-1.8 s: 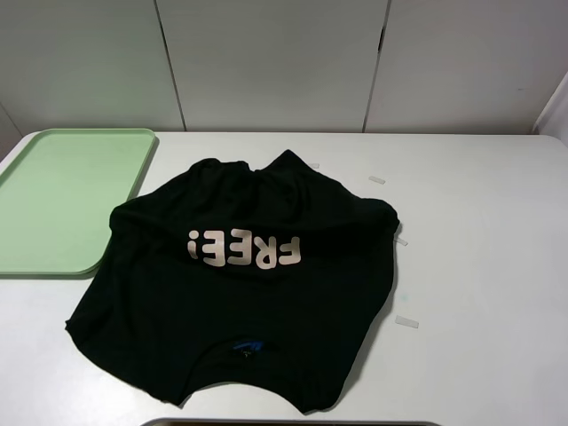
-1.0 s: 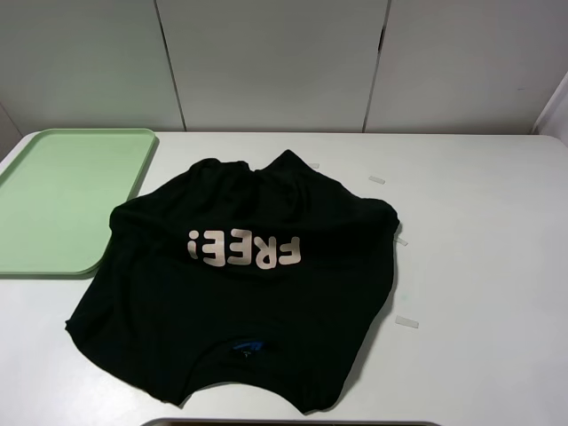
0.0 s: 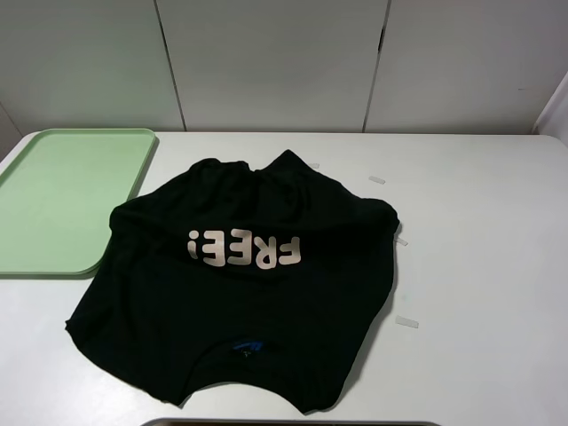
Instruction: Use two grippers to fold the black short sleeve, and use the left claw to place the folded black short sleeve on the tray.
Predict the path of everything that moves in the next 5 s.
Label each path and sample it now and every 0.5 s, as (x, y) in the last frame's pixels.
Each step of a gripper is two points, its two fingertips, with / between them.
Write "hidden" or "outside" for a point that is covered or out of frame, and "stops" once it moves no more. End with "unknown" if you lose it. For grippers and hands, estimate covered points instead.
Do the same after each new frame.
black short-sleeve shirt: (241, 280) (241, 280) (241, 280) (241, 280) (241, 280) (241, 280) (241, 280) (241, 280) (244, 280) (250, 281) (258, 283)
left gripper: outside outside outside outside (118, 225)/(123, 215) (118, 224)/(127, 210) (114, 253)/(132, 218) (113, 256)/(129, 220) (118, 242)/(130, 220) (129, 229)/(135, 221) (144, 233)/(151, 224)
right gripper: outside outside outside outside (413, 234)/(404, 213) (382, 242)/(374, 204) (371, 259)/(369, 219) (367, 264)/(367, 231) (370, 270)/(371, 249) (376, 267)/(376, 258) (387, 268)/(387, 260)

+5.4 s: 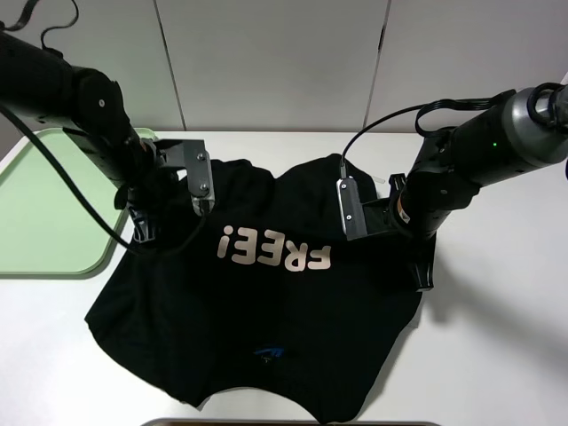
black short-sleeve shirt: (264, 284) (264, 284) (264, 284) (268, 277) (274, 261) (281, 245) (304, 203) (329, 158) (300, 188) (296, 192) (298, 194)
left gripper: (156, 236)/(163, 227) (159, 212)/(168, 204) (158, 220)/(166, 214) (161, 213)/(169, 208) (165, 181)/(172, 177) (168, 150)/(176, 146) outside outside (150, 116)/(159, 111) (164, 146)/(173, 141) (166, 161)/(175, 156)
right gripper: (396, 270)/(396, 261) (395, 270)/(395, 261) (395, 271)/(395, 262) (395, 259)/(395, 250) (399, 233)/(397, 224) (402, 207)/(399, 198) outside outside (451, 131)/(448, 122) (427, 126)/(424, 117) (426, 131)/(424, 122)

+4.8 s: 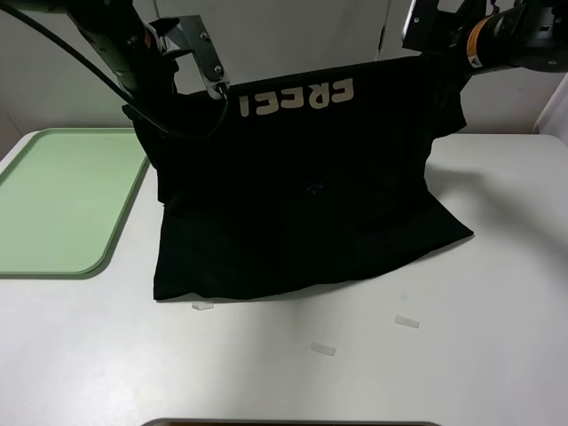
black short-sleeve shirt: (300, 185) (295, 205) (298, 222) (307, 230) (314, 232) stops
left gripper: (165, 142)/(174, 137) (167, 181)/(176, 176) (170, 205)/(178, 200) (170, 245)/(178, 238) (158, 265)/(178, 240) (169, 235)/(186, 209) (187, 121)/(200, 112) outside outside outside outside
right gripper: (426, 103)/(423, 94) (426, 162)/(424, 153) (432, 197)/(430, 188) (441, 215)/(439, 206) (445, 233)/(443, 208) (462, 209)/(455, 181) (502, 126)/(478, 109) (522, 34)/(514, 21) (529, 6)/(526, 1) (530, 4)/(528, 0) (528, 10)/(524, 1)

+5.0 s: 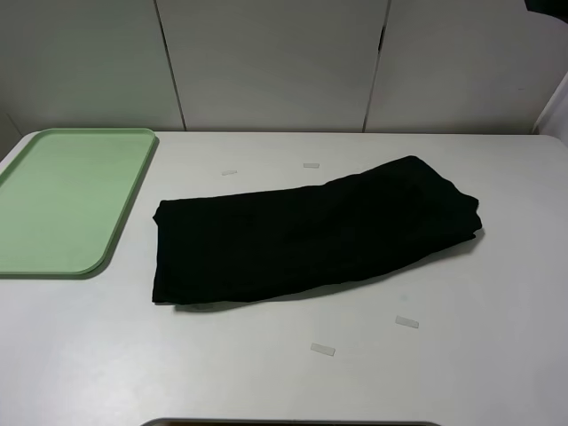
right gripper: (528, 10)/(524, 1) (525, 27)/(519, 10) (516, 49)/(511, 30) (502, 89)/(498, 70) (484, 101)/(481, 80) (450, 128)/(453, 107) (397, 203)/(426, 187) (397, 170)/(436, 169) (417, 162)/(453, 169) (429, 173)/(462, 180) (432, 179)/(457, 188)

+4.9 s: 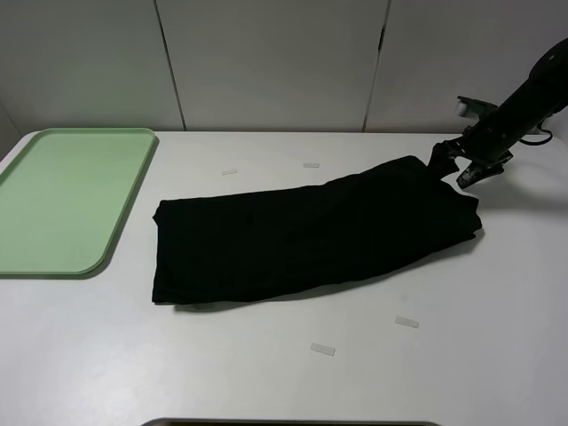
black short-sleeve shirt: (316, 233) (316, 233) (323, 232) (345, 226) (348, 224) (346, 224) (333, 229) (330, 230) (334, 229) (335, 228) (329, 230)
right gripper: (431, 178)/(460, 187) (433, 182)/(450, 188) (443, 181)/(450, 185) (465, 170)/(472, 172) (456, 160)/(463, 162) (426, 159)/(434, 160) (372, 171)/(380, 171) (366, 173)/(374, 173) (383, 170)/(391, 170) (381, 169)/(389, 169) (346, 187)/(354, 187)

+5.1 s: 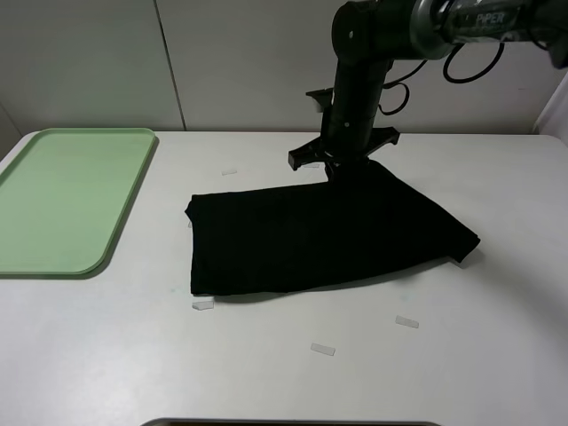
right gripper: (335, 193)/(343, 193) (299, 197)/(347, 185) (313, 153)/(366, 135) (330, 113)/(388, 90) (392, 177)/(449, 159) (399, 199)/(449, 191) (402, 205)/(456, 195) (395, 213)/(455, 205) (400, 213)/(446, 208) (412, 208)/(434, 206) (419, 205)/(427, 205)

